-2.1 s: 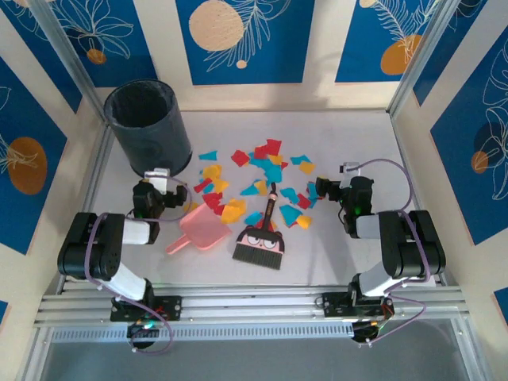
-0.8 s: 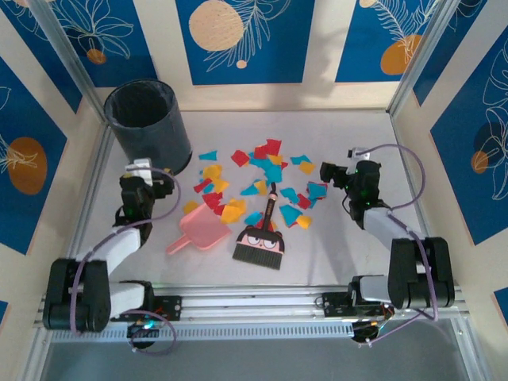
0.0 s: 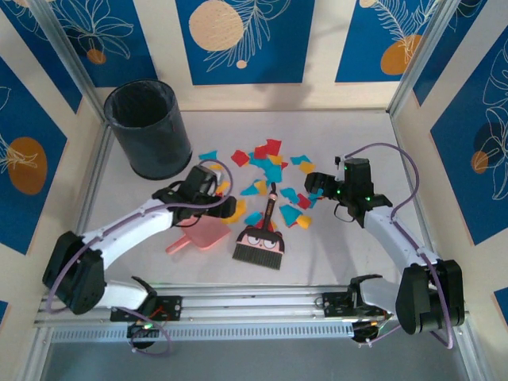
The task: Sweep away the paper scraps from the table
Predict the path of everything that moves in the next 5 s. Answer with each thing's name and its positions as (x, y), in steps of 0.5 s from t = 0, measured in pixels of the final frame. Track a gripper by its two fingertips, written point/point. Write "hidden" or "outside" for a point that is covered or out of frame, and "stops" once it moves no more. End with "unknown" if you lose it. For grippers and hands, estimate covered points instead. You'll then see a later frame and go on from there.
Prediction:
black hand brush with cartoon face: (261, 237) (261, 237) (261, 237) (261, 237) (260, 235) (263, 223) (268, 206) (270, 204) (271, 206) (273, 203) (286, 195)
robot's left gripper: (209, 201)/(231, 205) (252, 208)/(266, 213) (264, 215)/(274, 219) (263, 222)/(271, 226) (268, 222)/(273, 225) (272, 207)/(276, 210) (275, 188)/(278, 191) (279, 189)/(283, 193) (280, 190)/(283, 194) (279, 189)/(284, 194) (262, 190)/(273, 202)
robot's right gripper: (310, 179)/(335, 184) (313, 181)/(337, 187) (313, 182)/(337, 189) (313, 182)/(338, 188) (315, 182)/(339, 189) (316, 178)/(338, 187) (301, 177)/(310, 181) (289, 175)/(295, 178) (278, 176)/(284, 179) (279, 177)/(282, 178) (301, 166)/(304, 168)

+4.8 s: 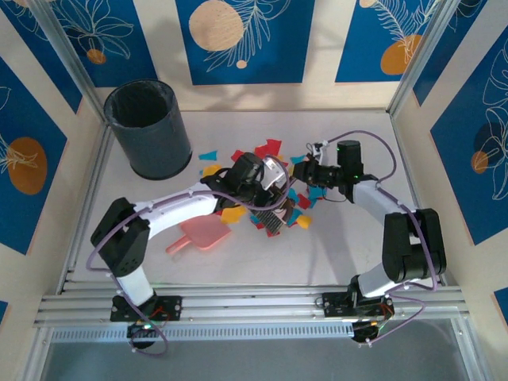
black hand brush with cartoon face: (276, 200) (301, 187) (304, 190) (305, 192) (306, 192) (308, 193) (311, 193) (315, 194) stops
pink dustpan: (202, 229) (202, 229) (202, 229) (202, 223) (202, 213) (202, 203) (215, 197) (237, 193) (247, 191) stops
robot's left gripper: (273, 187)/(283, 198) (242, 201)/(253, 214) (225, 224)/(236, 234) (221, 233)/(227, 239) (221, 235)/(222, 236) (214, 212)/(214, 213) (245, 199)/(246, 199) (267, 198)/(267, 198) (271, 198)/(275, 203) (255, 188)/(264, 198) (225, 193)/(238, 208)
robot's right gripper: (289, 171)/(292, 173) (318, 160)/(321, 162) (324, 162)/(327, 165) (324, 163)/(327, 166) (324, 165)/(327, 167) (324, 165)/(327, 168) (331, 166)/(333, 168) (337, 167)/(340, 170) stops

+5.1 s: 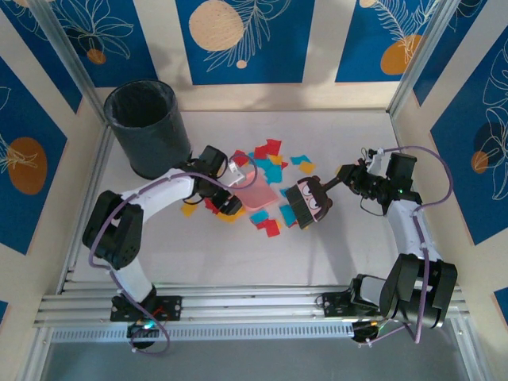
black hand brush with cartoon face: (317, 197) (317, 197) (317, 197) (306, 200) (293, 204) (280, 208) (286, 202) (297, 191) (321, 191) (326, 197) (319, 199)
pink dustpan: (251, 190) (251, 190) (251, 190) (244, 192) (234, 194) (225, 195) (228, 202) (236, 210) (244, 220) (251, 218) (257, 216)
red paper scrap: (271, 228) (271, 228) (271, 228) (271, 228) (271, 228) (271, 228) (275, 223) (284, 213) (286, 211) (286, 211) hidden
blue paper scrap: (259, 217) (259, 217) (259, 217) (259, 217) (259, 217) (259, 217) (263, 212) (274, 203) stops
robot's left gripper: (223, 192)/(237, 207) (224, 201)/(234, 213) (227, 202)/(235, 211) (229, 205)/(232, 209) (213, 200)/(217, 205) (198, 209)/(202, 214) (199, 214)/(203, 219) (208, 220)/(212, 225) (218, 230)/(221, 234) (225, 226)/(228, 231) (231, 223)/(234, 227)
robot's right gripper: (337, 171)/(340, 174) (337, 171)/(340, 174) (336, 172)/(339, 175) (336, 172)/(339, 175) (312, 176)/(315, 178) (290, 180)/(293, 180) (295, 174)/(300, 174) (306, 167)/(311, 167) (329, 170)/(336, 169) (332, 176)/(338, 175) (319, 176)/(326, 175)

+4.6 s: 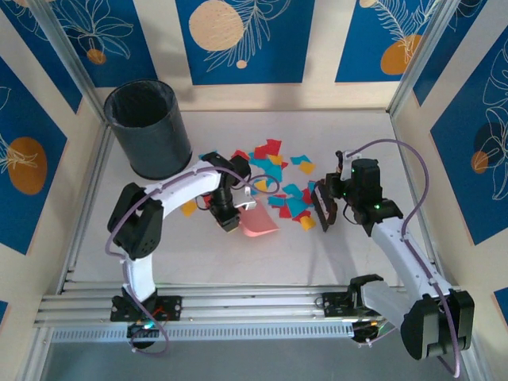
black hand brush with cartoon face: (326, 198) (317, 199) (307, 201) (314, 202) (326, 203) (316, 200) (305, 201) (303, 200) (308, 193) (313, 187) (305, 184)
pink dustpan: (252, 217) (258, 216) (264, 215) (264, 216) (261, 218) (263, 219) (265, 217) (265, 216) (262, 214) (258, 212) (259, 208)
yellow paper scrap: (307, 222) (307, 225) (306, 228) (306, 229) (305, 229) (301, 228) (297, 227) (297, 236) stops
large blue paper scrap: (296, 207) (290, 209) (284, 212) (282, 213) (282, 213) (277, 212) (269, 211) (264, 211) (260, 210) (256, 208) (256, 206)
red paper scrap: (286, 211) hidden hidden hidden (299, 218) (294, 217) (283, 218) (276, 219) (272, 217) (269, 216) (269, 213)
blue paper scrap: (276, 201) (274, 204) (272, 208) (270, 211) (269, 212) (266, 212) (259, 211) (256, 210) (252, 208) (248, 207) (249, 204)
blue paper scrap: (317, 190) hidden hidden hidden (296, 201) (289, 199) (278, 197) (274, 197) (273, 195) stops
robot's left gripper: (226, 225)/(230, 230) (232, 222)/(236, 227) (238, 223)/(241, 228) (237, 225)/(240, 229) (234, 226)/(236, 231) (235, 228)/(238, 232) (238, 226)/(241, 230) (239, 224)/(242, 229) (235, 225)/(238, 229) (230, 223)/(234, 227) (233, 220)/(236, 224)
robot's right gripper: (330, 176)/(337, 176) (317, 176)/(323, 175) (307, 178)/(313, 177) (323, 169)/(329, 168) (331, 182)/(338, 181) (322, 179)/(328, 179) (310, 179)/(316, 179) (308, 177)/(314, 176) (321, 171)/(328, 171) (318, 166)/(325, 166) (304, 161)/(310, 160)

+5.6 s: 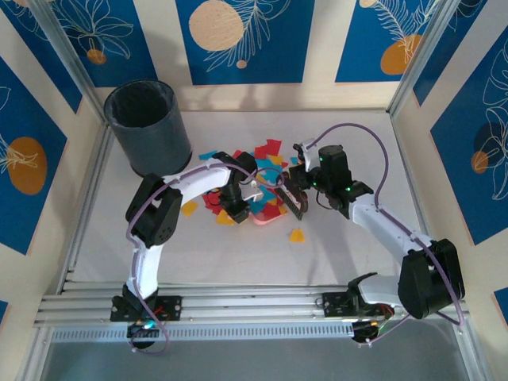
black hand brush with cartoon face: (293, 189) (297, 186) (313, 183) (313, 189) (310, 192) (308, 195) stops
pink dustpan: (262, 205) (262, 203) (260, 193) (258, 169) (236, 128) (209, 102) (191, 94) (176, 89) (165, 86) (161, 84) (157, 82)
large blue paper scrap: (256, 204) (256, 202) (255, 193) (252, 169) (229, 132) (202, 108) (184, 101) (169, 98) (160, 96) hidden hidden
red paper scrap: (271, 210) (271, 209) (272, 196) (271, 169) (249, 126) (220, 98) (199, 91) (182, 89) (171, 87) hidden hidden
blue paper scrap: (251, 202) (251, 200) (249, 191) (246, 168) (224, 130) (197, 107) (180, 100) (166, 97) (157, 95) hidden hidden
blue paper scrap: (266, 194) (266, 194) (264, 183) (261, 159) (236, 118) (205, 97) (187, 93) (173, 91) (164, 90) hidden hidden
robot's left gripper: (236, 217)/(240, 221) (237, 215)/(241, 219) (237, 206)/(241, 210) (235, 185)/(240, 188) (218, 152)/(224, 154) (196, 131)/(202, 132) (179, 121)/(184, 119) (176, 122)/(180, 119) (175, 119)/(178, 115) (172, 114)/(173, 109) (171, 108)/(170, 103)
robot's right gripper: (292, 168)/(297, 166) (298, 164)/(304, 162) (319, 162)/(325, 161) (318, 167)/(324, 167) (315, 170)/(321, 169) (313, 172)/(318, 171) stops

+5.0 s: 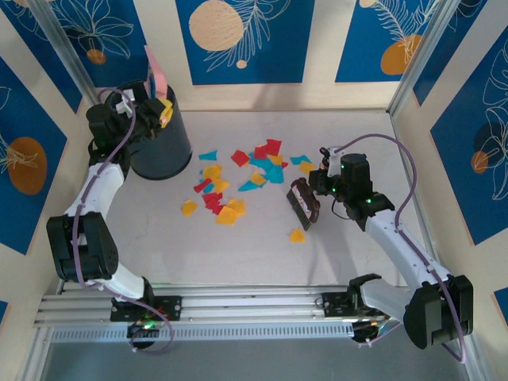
black hand brush with cartoon face: (307, 196) (307, 196) (307, 196) (307, 196) (303, 198) (296, 205) (291, 216) (297, 197) (306, 187) (308, 201) (307, 195)
pink dustpan: (157, 82) (154, 82) (150, 83) (149, 80) (153, 86) (161, 103) (176, 122) (193, 137) (198, 143) (200, 145) (201, 146)
yellow paper scrap: (297, 236) (297, 236) (297, 236) (297, 236) (297, 236) (297, 236) hidden (304, 226) (309, 221) hidden (311, 217)
robot's left gripper: (171, 108)/(170, 103) (171, 108)/(168, 102) (167, 104)/(163, 99) (165, 102)/(161, 97) (166, 108)/(166, 104) (170, 141)/(174, 138) (178, 156)/(183, 154) (191, 171)/(196, 170) (194, 175)/(199, 174) stops
robot's right gripper: (312, 173)/(318, 173) (312, 173)/(318, 173) (312, 173)/(317, 173) (311, 174)/(317, 173) (310, 173)/(315, 172) (298, 180)/(302, 179) (295, 191)/(300, 189) (302, 172)/(307, 170) (310, 164)/(315, 162) (313, 184)/(318, 182) (313, 177)/(318, 175)

